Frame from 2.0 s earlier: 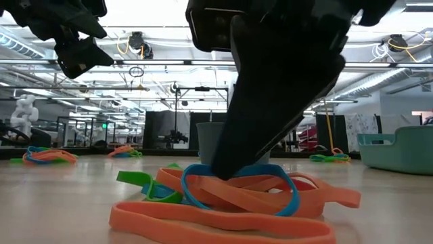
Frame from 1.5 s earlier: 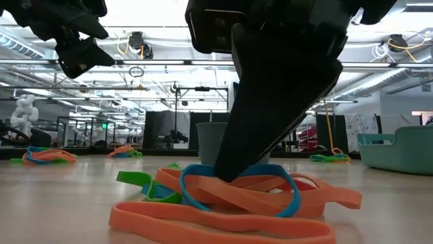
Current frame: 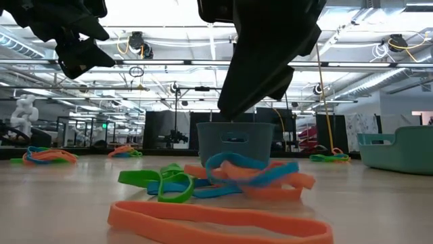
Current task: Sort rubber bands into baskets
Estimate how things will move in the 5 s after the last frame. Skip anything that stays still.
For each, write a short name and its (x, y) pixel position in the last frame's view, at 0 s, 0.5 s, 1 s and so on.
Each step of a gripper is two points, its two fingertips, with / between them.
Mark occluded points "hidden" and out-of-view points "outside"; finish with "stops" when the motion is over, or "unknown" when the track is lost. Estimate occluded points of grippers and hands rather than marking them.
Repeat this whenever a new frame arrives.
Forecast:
blue rubber band: (251, 171) (254, 174) (255, 180) (255, 179) (242, 128) (237, 115) (237, 131) (234, 140) stops
robot's left gripper: (114, 65)/(107, 39) (114, 65)/(107, 39) (113, 65)/(107, 39) (111, 69)/(105, 44) (112, 69)/(105, 44) (112, 68)/(106, 43) (119, 70)/(120, 46) (112, 80)/(113, 55) (74, 115)/(50, 93) (101, 101)/(80, 74) (95, 115)/(76, 88)
robot's right gripper: (226, 110)/(227, 117) (233, 149)/(235, 155) (235, 164)/(235, 167) (234, 169)/(235, 169) (226, 89)/(226, 89) (228, 106)/(228, 106) (235, 115)/(237, 116) (222, 87)/(222, 95) (190, 49)/(181, 72) (187, 97)/(184, 110) (203, 163)/(198, 164)

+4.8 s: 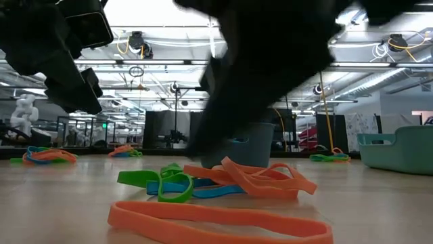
blue rubber band: (195, 188) (195, 188) (195, 188) (200, 192) (192, 76) (206, 86) (220, 98) (226, 113) (224, 116) hidden hidden
tangled orange rubber bands: (250, 178) (250, 180) (250, 181) (263, 187) (267, 184) (267, 188) stops
robot's left gripper: (96, 114)/(78, 88) (98, 112)/(79, 85) (97, 113)/(80, 85) (93, 112)/(75, 84) (93, 112)/(75, 83) (81, 104)/(61, 68) (67, 118)/(66, 101) (22, 137)/(34, 132) (37, 142)/(51, 142) (41, 145)/(53, 147) (37, 149)/(45, 151)
robot's right gripper: (197, 149)/(192, 152) (217, 175)/(210, 173) (215, 196)/(209, 191) (224, 198)/(223, 198) (195, 60)/(195, 60) (188, 24)/(188, 24) (227, 100)/(227, 100) (222, 102)/(222, 102) (222, 112)/(223, 113) (223, 113)/(226, 116) (224, 112)/(226, 116)

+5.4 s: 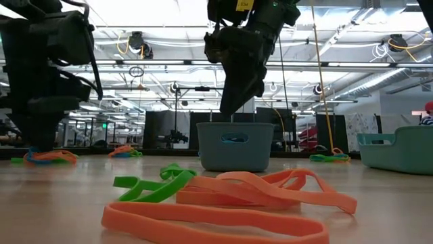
blue rubber band: (39, 155) (39, 155) (57, 135) (126, 60) (132, 53) (137, 46) (144, 52) (210, 84) (245, 113) hidden hidden
orange rubber band: (47, 157) (47, 157) (67, 142) (147, 88) (160, 128) (172, 169) stops
robot's left gripper: (40, 151)/(47, 154) (43, 152)/(44, 153) (63, 134)/(63, 134) (138, 45)/(138, 45) (142, 38)/(142, 38) (143, 39)/(143, 39) (145, 42)/(145, 41) (136, 54)/(135, 34) (137, 89)/(125, 73) (157, 147)/(140, 147) (164, 172)/(150, 177)
robot's right gripper: (223, 112)/(227, 116) (223, 112)/(227, 116) (214, 94)/(219, 103) (145, 1)/(149, 18) (148, 14)/(153, 29) (146, 34)/(152, 47) (149, 41)/(150, 43) (204, 74)/(204, 74) (231, 100)/(231, 100) (234, 113)/(236, 114) (239, 110)/(245, 118)

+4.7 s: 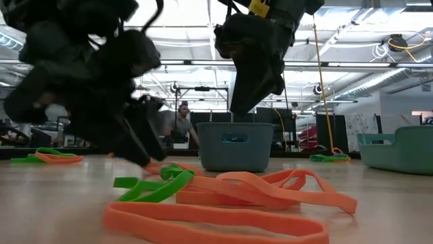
orange rubber band: (172, 169) (175, 169) (190, 77) (170, 79) (142, 148) (125, 189) stops
robot's left gripper: (163, 165)/(146, 170) (157, 175)/(153, 176) (189, 61)/(188, 61) (171, 64)/(171, 64) (183, 62)/(175, 56) (198, 94)/(181, 69) (184, 46)/(185, 32) (149, 82)/(150, 76) (165, 96)/(166, 88) (175, 98)/(178, 88) (174, 100)/(179, 91)
robot's right gripper: (234, 112)/(239, 116) (246, 109)/(252, 117) (242, 75)/(248, 92) (238, 39)/(246, 67) (286, 35)/(293, 68) outside/(284, 16) (297, 41)/(302, 46) (283, 102)/(290, 103) (301, 137)/(307, 135) (316, 153)/(322, 151) (323, 149)/(328, 148)

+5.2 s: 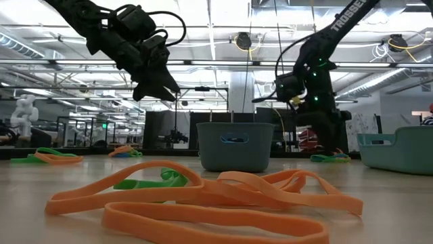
blue rubber band: (329, 157) (332, 155) (325, 144) (317, 134) (310, 124) (292, 112) (261, 83) (261, 83) (243, 112) hidden hidden
green rubber band: (321, 159) (325, 157) (312, 157) (298, 157) (284, 158) stops
robot's right gripper: (331, 154)/(336, 152) (340, 160)/(344, 158) (340, 160)/(342, 159) (332, 154)/(332, 154) (309, 119)/(309, 119) (288, 105)/(288, 105) (259, 74)/(259, 74) (259, 74)/(259, 74) (241, 105)/(241, 105) (237, 112)/(238, 112) (236, 107)/(240, 113)

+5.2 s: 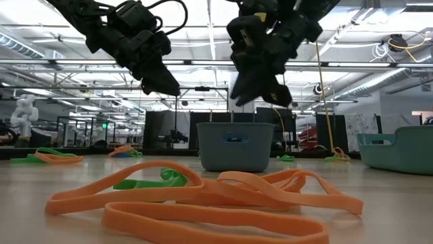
robot's left gripper: (178, 94)/(178, 87) (175, 99)/(177, 92) (157, 114)/(160, 107) (139, 122)/(143, 116) (144, 120)/(148, 114) (144, 120)/(147, 115) (143, 120)/(147, 115) (144, 102)/(148, 96) (119, 134)/(126, 129) (123, 149)/(130, 147) (119, 151)/(127, 150)
robot's right gripper: (232, 99)/(236, 105) (220, 100)/(222, 102) (208, 124)/(212, 127) (206, 142)/(213, 145) (202, 153)/(209, 153) (202, 153)/(206, 153) (190, 143)/(190, 142) (197, 127)/(197, 127) (191, 126)/(192, 126) stops

